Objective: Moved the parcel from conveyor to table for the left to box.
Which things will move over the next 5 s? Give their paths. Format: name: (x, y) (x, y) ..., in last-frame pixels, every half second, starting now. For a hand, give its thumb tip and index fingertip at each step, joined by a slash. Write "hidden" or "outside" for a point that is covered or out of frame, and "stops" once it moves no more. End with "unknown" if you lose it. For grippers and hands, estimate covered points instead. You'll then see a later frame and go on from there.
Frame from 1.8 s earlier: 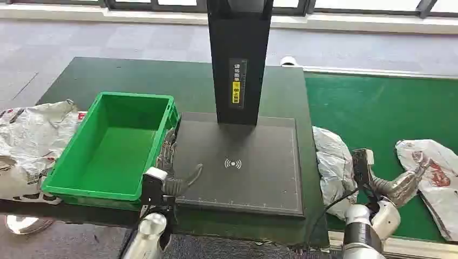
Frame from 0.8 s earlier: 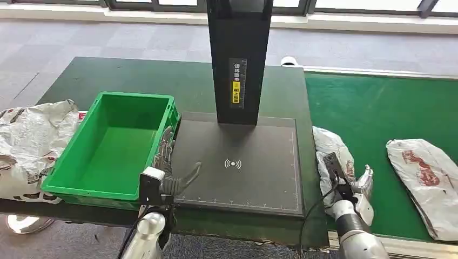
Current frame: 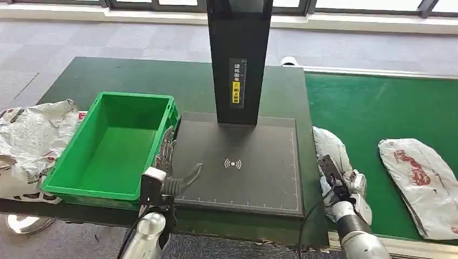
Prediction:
crumpled white parcel bag: (335, 172) (354, 158) (367, 141) (348, 130) (296, 141) (244, 165) (235, 165) stops
white parcel bag with bold red print: (423, 187) (421, 187) (417, 186) (411, 186) (405, 185) (401, 185) (396, 185) (391, 183) (384, 182) (378, 181) (371, 181)
left robot hand: (200, 165)/(171, 128) (199, 164)/(170, 128) (198, 164)/(169, 127) (198, 163)/(168, 127) (200, 165)/(171, 129) (207, 169)/(180, 132) (208, 170)/(180, 131) (214, 170)/(187, 128) (228, 169)/(205, 135) (253, 173)/(242, 150) (266, 184)/(266, 160)
right robot hand: (342, 175)/(355, 172) (364, 160)/(387, 156) (382, 147)/(415, 144) (364, 139)/(400, 137) (307, 141)/(333, 138) (255, 155)/(274, 152) (248, 162)/(263, 150) (364, 196)/(379, 128) (442, 226)/(453, 128) (432, 218)/(457, 145) (394, 176)/(457, 140)

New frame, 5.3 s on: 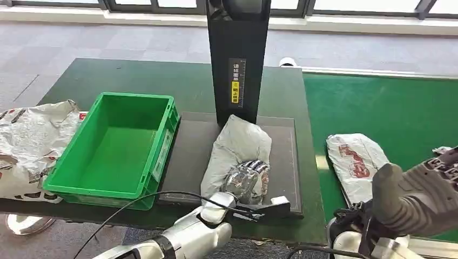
crumpled white parcel bag: (238, 164) (227, 160) (198, 134) (135, 78) (96, 85) (134, 150) stops
white parcel bag with bold red print: (367, 181) (361, 180) (356, 180) (351, 180) (347, 179) (344, 179) (342, 179) (340, 179) (339, 179) (337, 179) (334, 178)
white parcel bag with faded red print: (457, 177) (457, 182) (456, 187) (454, 190) (452, 192) (448, 192) (444, 192) (440, 192) (436, 193) (432, 193) (427, 193)
left robot hand: (264, 184)/(266, 166) (247, 176)/(250, 158) (218, 138)/(213, 118) (154, 97)/(133, 71) (106, 85)/(80, 68) (125, 107)/(87, 70) (117, 103)/(70, 71) (109, 98)/(54, 72) (114, 103)/(55, 82) (146, 114)/(91, 79) (157, 117)/(104, 77)
right robot hand: (389, 168)/(457, 140) (390, 168)/(457, 141) (392, 168)/(457, 141) (396, 167)/(457, 142) (396, 169)/(457, 145) (394, 170)/(457, 148) (393, 170)/(457, 148) (393, 170)/(457, 149) (366, 163)/(432, 156) (341, 162)/(387, 161) (328, 175)/(363, 178)

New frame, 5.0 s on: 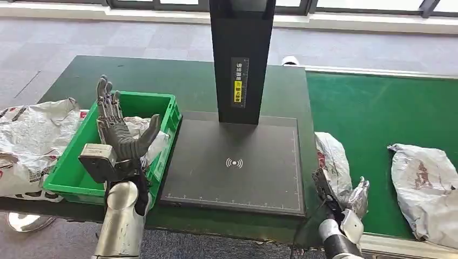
white parcel bag with bold red print: (334, 178) (333, 178) (332, 179) (357, 153) (374, 121) (307, 134) (235, 163) (228, 171) stops
white parcel bag with faded red print: (427, 193) (422, 192) (417, 192) (414, 192) (409, 191) (404, 192) (399, 191) (393, 191) (387, 190) (380, 189) (374, 188)
left robot hand: (157, 117)/(104, 77) (157, 117)/(104, 75) (157, 117)/(102, 73) (155, 118)/(101, 74) (157, 120)/(103, 77) (161, 123)/(110, 79) (166, 125)/(116, 80) (171, 126)/(122, 80) (194, 137)/(156, 89) (230, 160)/(214, 111) (249, 179)/(249, 139)
right robot hand: (328, 175)/(363, 178) (327, 180)/(354, 182) (331, 179)/(346, 185) (357, 172)/(382, 172) (376, 163)/(417, 153) (317, 163)/(351, 147) (254, 171)/(271, 154) (254, 170)/(281, 146) (299, 170)/(346, 130) (372, 180)/(432, 133) (397, 178)/(457, 144)

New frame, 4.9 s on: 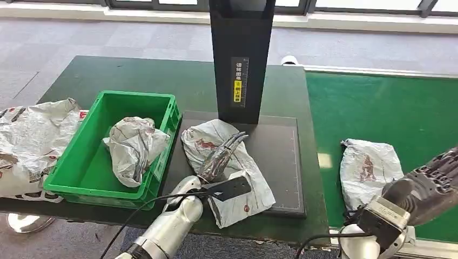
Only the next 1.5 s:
white parcel bag with faded red print: (375, 188) (369, 188) (364, 188) (358, 188)
left robot hand: (247, 175)/(246, 134) (258, 192)/(258, 161) (254, 187)/(250, 174) (245, 176)/(242, 163)
right robot hand: (401, 183)/(457, 145) (382, 158)/(457, 140) (373, 152)/(454, 138) (370, 152)/(451, 136)

